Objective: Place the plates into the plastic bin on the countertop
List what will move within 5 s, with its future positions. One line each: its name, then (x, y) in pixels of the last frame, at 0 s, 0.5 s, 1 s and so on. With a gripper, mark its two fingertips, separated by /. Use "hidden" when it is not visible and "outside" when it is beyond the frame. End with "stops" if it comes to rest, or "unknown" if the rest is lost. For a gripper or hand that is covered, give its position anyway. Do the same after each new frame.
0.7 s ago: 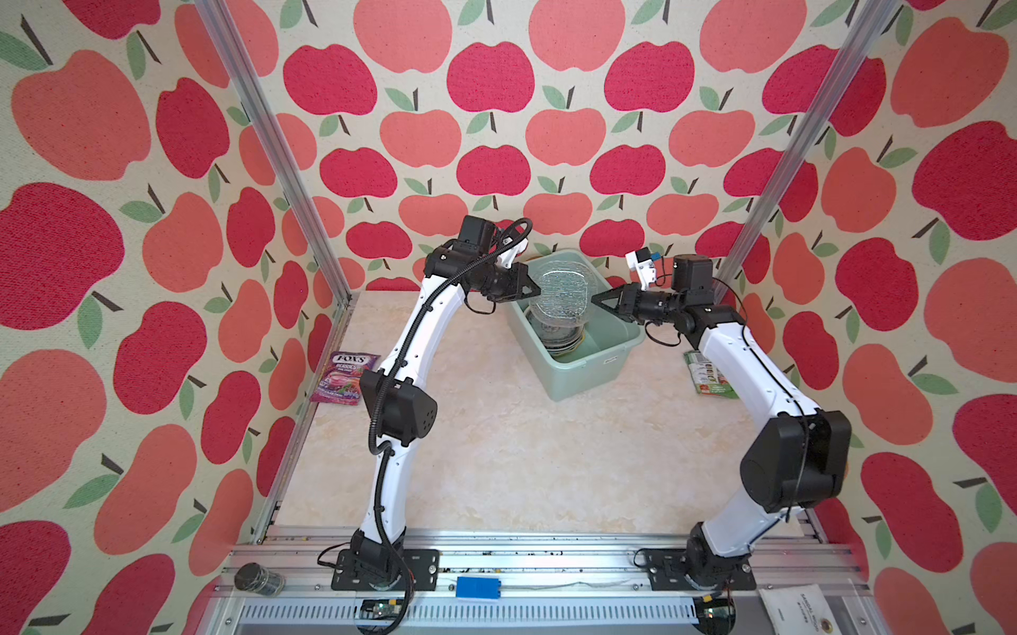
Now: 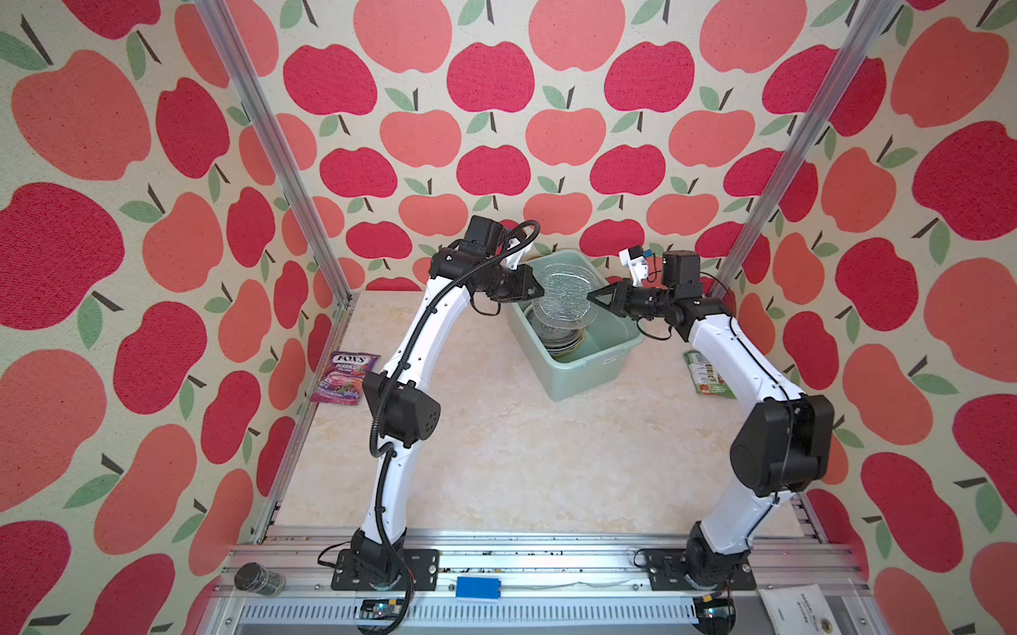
clear glass plate: (564, 297) (562, 284) (553, 278) (549, 302) (550, 317) stops
robot's left gripper: (539, 293)/(543, 292) (502, 270)/(527, 273) (424, 270)/(460, 271) (361, 296)/(407, 291) (346, 298)/(390, 290) (348, 296)/(391, 288) (349, 294)/(392, 285) (354, 295)/(394, 283) (364, 293)/(398, 277) (366, 345)/(400, 329) (355, 384)/(392, 369)
robot's right gripper: (589, 296)/(589, 297) (583, 284)/(583, 285) (576, 285)/(577, 286) (573, 306)/(574, 307) (566, 321)/(567, 322) (567, 324)/(569, 328) (564, 323)/(569, 335) (557, 302)/(574, 324) (555, 262)/(581, 266) (672, 305)/(698, 312) (680, 376)/(709, 382)

